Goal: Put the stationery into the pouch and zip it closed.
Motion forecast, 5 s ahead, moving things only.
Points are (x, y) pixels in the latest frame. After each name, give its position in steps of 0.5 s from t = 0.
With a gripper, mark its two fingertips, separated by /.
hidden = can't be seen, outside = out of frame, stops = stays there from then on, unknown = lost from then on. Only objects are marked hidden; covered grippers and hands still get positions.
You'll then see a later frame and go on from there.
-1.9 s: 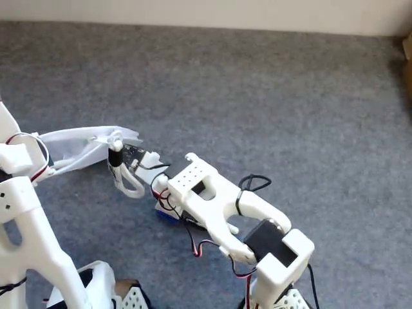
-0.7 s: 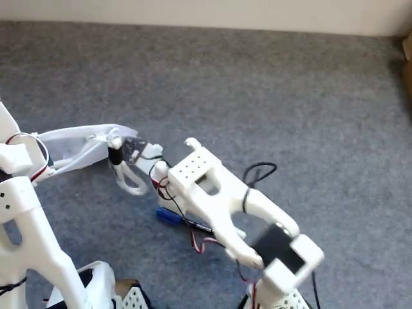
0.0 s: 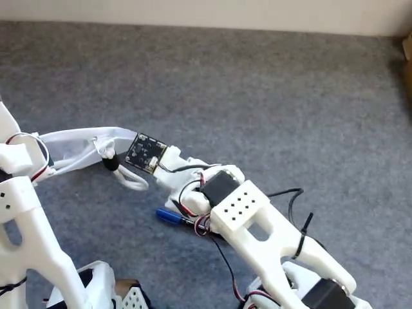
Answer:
white pen: (196, 207) (183, 195) (180, 183) (178, 172) (176, 160) (175, 139) (138, 122) (102, 113) (85, 116) (70, 118) (67, 117)
right gripper: (176, 194)/(183, 187) (165, 182)/(174, 174) (164, 170)/(174, 163) (162, 159)/(175, 152) (160, 148)/(176, 141) (168, 129)/(192, 121) (129, 110)/(155, 101) (89, 101)/(114, 91) (67, 105)/(88, 95) (48, 108)/(67, 97) (45, 107)/(62, 96)

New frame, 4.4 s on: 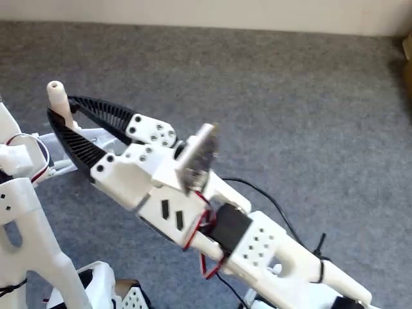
white pen: (71, 118) (68, 117) (65, 116) (62, 115) hidden hidden (72, 161) stops
right gripper: (48, 109)/(68, 97) (46, 107)/(63, 96) (43, 106)/(59, 95) (40, 107)/(54, 96) (39, 123)/(50, 104) (37, 138)/(45, 112) (40, 148)/(47, 122) (57, 149)/(68, 117) (78, 158)/(93, 124) (119, 164)/(136, 135) (142, 176)/(154, 153)

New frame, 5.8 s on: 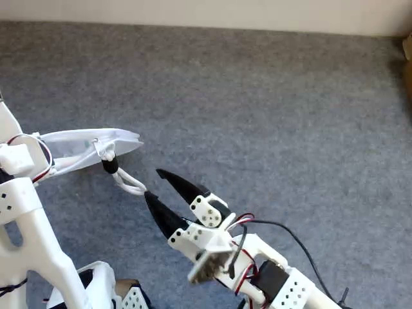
blue and black marker: (198, 227) (198, 227) hidden hidden (198, 227) hidden (199, 229) hidden (192, 214) hidden (174, 191)
right gripper: (145, 191)/(156, 170) (151, 201)/(162, 180) (156, 216)/(167, 196) (165, 223)/(175, 204) (174, 229)/(183, 211) (180, 229)/(188, 213) (182, 227)/(185, 218) (172, 220)/(177, 211) (167, 209)/(174, 200) (157, 197)/(165, 188) (149, 186)/(160, 174)

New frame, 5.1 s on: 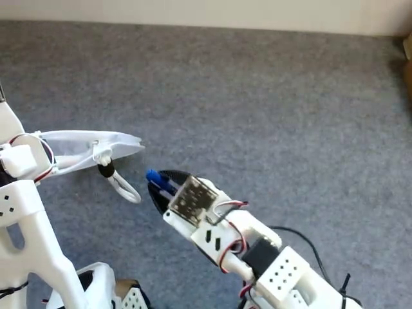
blue and black marker: (174, 191) (170, 190) (166, 189) (165, 185) (165, 185) (153, 194) (186, 198) (219, 201) (141, 173) (91, 162) (69, 150)
right gripper: (148, 184)/(159, 171) (147, 185)/(158, 172) (145, 185)/(157, 173) (147, 184)/(160, 171) (147, 183)/(160, 171) (138, 197)/(149, 182) (180, 211)/(195, 187) (221, 225)/(241, 193) (130, 188)/(149, 158) (59, 164)/(75, 141) (34, 149)/(50, 128)

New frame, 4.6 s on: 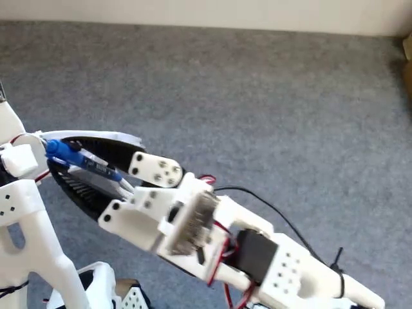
blue and black marker: (84, 161) (65, 147) (61, 135) (58, 126) hidden hidden hidden (81, 161) stops
right gripper: (48, 161)/(62, 139) (30, 146)/(46, 126) (28, 131)/(43, 112) (28, 119)/(42, 101) (34, 118)/(49, 96) (45, 118)/(61, 92) (79, 121)/(97, 92) (112, 124)/(133, 91) (114, 138)/(132, 110) (129, 160)/(143, 136) (152, 187)/(164, 165)

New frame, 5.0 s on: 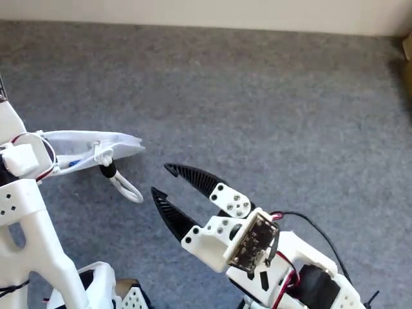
right gripper: (152, 187)/(164, 165) (156, 197)/(168, 176) (142, 207)/(152, 186) (127, 217)/(136, 196) (109, 206)/(119, 186) (104, 185)/(117, 167) (102, 172)/(118, 157) (96, 173)/(109, 158) (94, 170)/(108, 155) (92, 167)/(107, 151) (90, 164)/(106, 149)

